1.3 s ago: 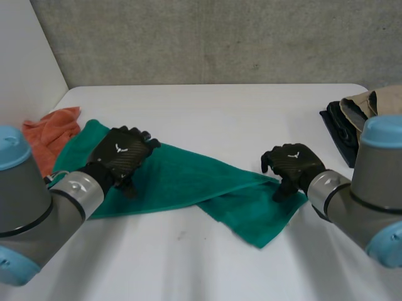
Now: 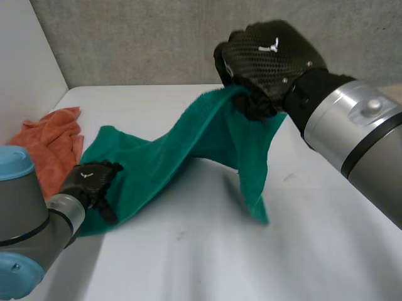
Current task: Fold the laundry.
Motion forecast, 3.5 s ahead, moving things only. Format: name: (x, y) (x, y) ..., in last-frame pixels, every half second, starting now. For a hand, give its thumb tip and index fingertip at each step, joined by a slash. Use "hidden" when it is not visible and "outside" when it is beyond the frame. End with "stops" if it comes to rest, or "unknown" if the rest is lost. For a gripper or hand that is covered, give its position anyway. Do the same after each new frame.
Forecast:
green towel: (179, 157) (170, 154) (225, 141) (218, 156) (189, 92) (188, 76) (199, 135) (209, 193)
left hand: (114, 222)/(122, 167) (119, 253)/(123, 194) (84, 194)/(80, 161) (64, 148)/(59, 128) (50, 70)/(44, 53) (52, 77)/(50, 60) (67, 156)/(72, 140) (82, 236)/(94, 219)
right hand: (239, 102)/(229, 88) (217, 86)/(207, 74) (286, 34)/(275, 23) (315, 76)/(306, 67) (322, 62)/(316, 49) (328, 67)/(320, 50) (331, 136)/(318, 121) (334, 206)/(316, 192)

